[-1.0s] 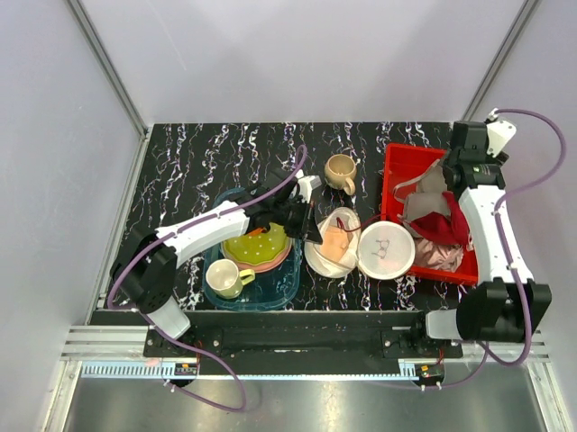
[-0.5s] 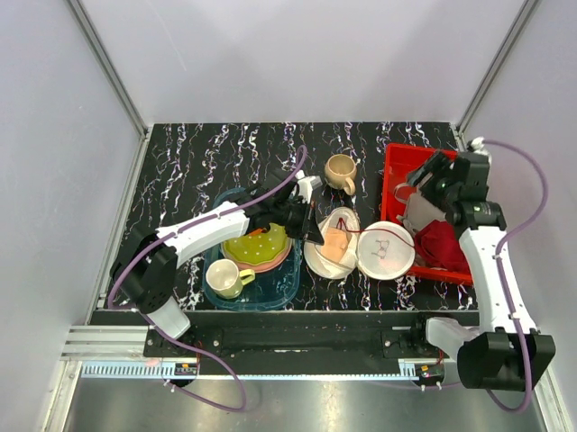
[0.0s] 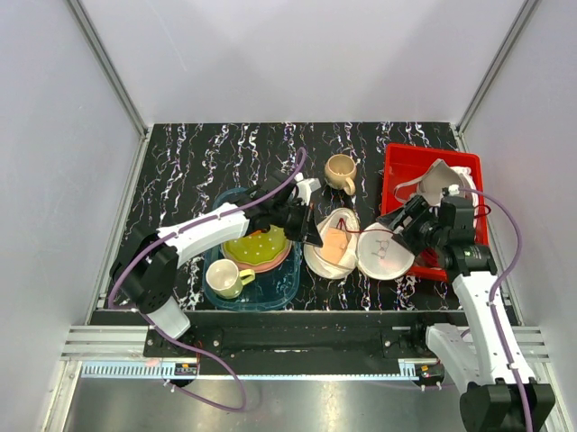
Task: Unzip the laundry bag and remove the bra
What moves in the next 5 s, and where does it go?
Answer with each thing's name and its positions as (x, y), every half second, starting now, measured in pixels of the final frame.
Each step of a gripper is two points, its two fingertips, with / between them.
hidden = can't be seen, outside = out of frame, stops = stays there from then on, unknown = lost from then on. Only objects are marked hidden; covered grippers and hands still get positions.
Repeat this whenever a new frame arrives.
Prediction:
peach bra: (334, 245) (334, 245) (334, 245) (334, 245) (334, 245) (334, 245) (334, 245) (334, 245) (334, 244) (333, 239) (335, 232)
robot's right gripper: (378, 220)/(392, 235) (358, 224)/(372, 239) (367, 223)/(367, 223) (394, 180)/(394, 180) (443, 172)/(443, 172) (423, 158)/(440, 181) (346, 222)/(351, 224) (332, 238)/(342, 241) (332, 244)/(345, 246) (339, 229)/(339, 229) (342, 221)/(342, 221)

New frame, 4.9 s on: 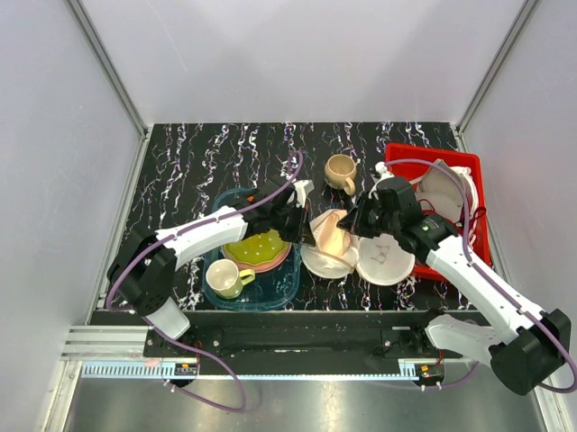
white mesh laundry bag: (358, 250) (359, 253) (360, 255) (361, 256) (360, 256) (360, 257) (360, 257) (359, 257) (353, 256) (340, 252) (330, 251)
peach bra: (333, 235) (344, 219) (356, 204) (405, 166) (427, 179) (419, 196) stops
robot's right gripper: (340, 225)/(340, 225) (350, 217)/(350, 217) (371, 195)/(371, 195) (423, 150)/(423, 150) (434, 187)/(434, 187) (421, 179)/(447, 196) (393, 222)/(417, 239) (397, 252)/(418, 277) (394, 271)/(397, 275) (375, 239)/(375, 239) (318, 220)/(342, 228)

